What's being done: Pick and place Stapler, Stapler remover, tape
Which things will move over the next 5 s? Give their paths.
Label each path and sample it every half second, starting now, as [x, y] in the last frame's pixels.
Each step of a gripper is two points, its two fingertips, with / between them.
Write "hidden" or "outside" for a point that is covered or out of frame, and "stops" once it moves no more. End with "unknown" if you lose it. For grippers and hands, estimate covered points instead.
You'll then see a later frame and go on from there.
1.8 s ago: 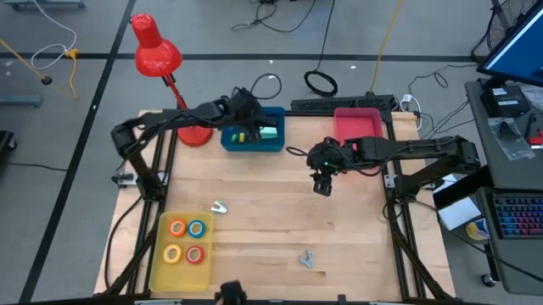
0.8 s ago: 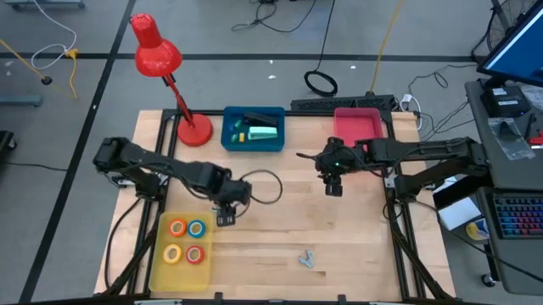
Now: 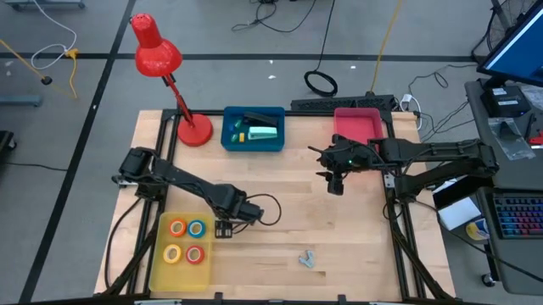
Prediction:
robot's left gripper: [222, 208]/[221, 222] [219, 204]/[219, 217] [225, 207]/[225, 209] [230, 206]/[230, 206] [244, 201]/[244, 201] [244, 201]/[244, 201] [242, 199]/[242, 201] [238, 191]/[240, 199] [237, 186]/[239, 196] [234, 184]/[236, 195] [231, 184]/[234, 195]

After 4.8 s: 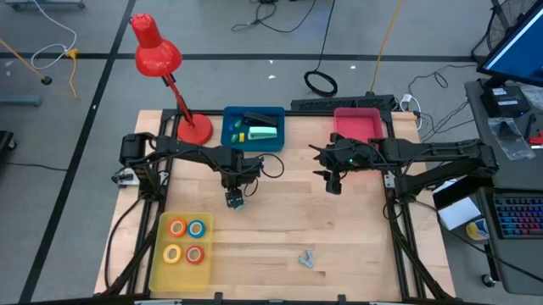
teal staple remover: [238, 204] [238, 204] [238, 204] [238, 204] [238, 204] [238, 204] [238, 204] [240, 203] [241, 202] [265, 191] [293, 166]
robot's left gripper: [232, 186]/[234, 197] [231, 187]/[234, 197] [231, 190]/[234, 200] [231, 189]/[235, 199] [230, 185]/[236, 195] [228, 191]/[233, 201] [230, 196]/[233, 202] [233, 199]/[233, 199] [235, 198]/[235, 198] [258, 190]/[258, 190] [292, 160]/[292, 160]
robot's right gripper: [313, 172]/[314, 160] [313, 172]/[314, 160] [313, 172]/[314, 160] [313, 171]/[314, 160] [310, 170]/[312, 158] [310, 170]/[312, 159] [310, 170]/[312, 158] [310, 170]/[312, 159] [310, 170]/[312, 159] [310, 170]/[312, 159] [334, 166]/[336, 154]

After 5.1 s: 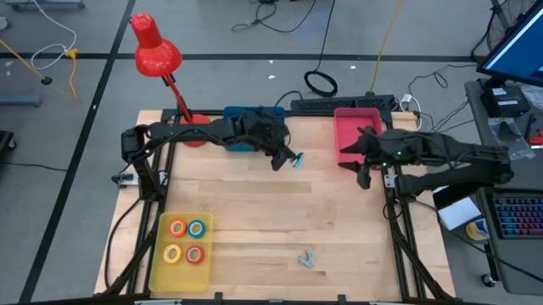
teal staple remover: [298, 160] [305, 158] [313, 156] [316, 155] [316, 156] [316, 156] [316, 156] [316, 155] hidden hidden hidden
robot's left gripper: [295, 156]/[295, 156] [306, 148]/[306, 148] [313, 147]/[313, 147] [314, 151]/[314, 151] [315, 152]/[315, 152] [315, 151]/[315, 151] [315, 150]/[315, 151] [315, 141]/[315, 147] [307, 143]/[306, 150] [299, 149]/[302, 157] [299, 151]/[302, 159]
robot's right gripper: [337, 164]/[340, 153] [329, 159]/[332, 148] [325, 162]/[327, 151] [317, 165]/[318, 155] [316, 164]/[317, 156] [316, 162]/[316, 162] [316, 162]/[316, 162] [316, 161]/[316, 161] [341, 141]/[341, 141] [360, 150]/[360, 150] [364, 154]/[364, 154]

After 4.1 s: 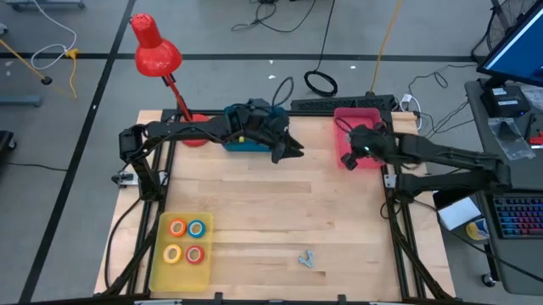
robot's left gripper: [304, 147]/[304, 153] [299, 150]/[302, 158] [299, 151]/[302, 159] [299, 152]/[302, 160] [294, 177]/[295, 187] [288, 181]/[289, 191] [251, 186]/[249, 196] [236, 189]/[232, 199] stops
robot's right gripper: [348, 141]/[348, 141] [361, 152]/[361, 152] [364, 155]/[365, 154] [365, 152]/[367, 149] [350, 161]/[350, 161] [342, 187]/[342, 187] [319, 220]/[319, 220] [313, 251]/[313, 251] [313, 249]/[313, 249] stops

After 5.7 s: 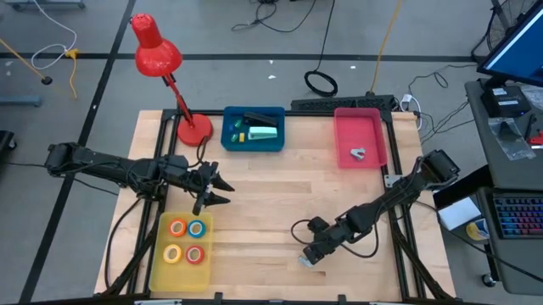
grey-blue staple remover: [306, 259] [305, 258] [305, 233] [310, 206] [330, 174] [351, 143] [353, 137] [350, 138] hidden hidden hidden
robot's left gripper: [235, 191]/[231, 202] [234, 194]/[229, 204] [218, 189]/[211, 200] [217, 190]/[211, 202] [218, 171]/[216, 182] [215, 164]/[216, 174] [215, 165]/[216, 175] [215, 166]/[216, 175] [216, 173]/[214, 184] [216, 176]/[214, 187] [216, 177]/[214, 188]
robot's right gripper: [310, 256]/[315, 252] [306, 255]/[309, 253] [305, 252]/[306, 252] [312, 199]/[313, 199] [347, 149]/[348, 149] [359, 133]/[360, 132] [356, 134]/[358, 133] [348, 126]/[352, 125] [339, 137]/[341, 135] [331, 161]/[332, 159] [345, 163]/[345, 160]

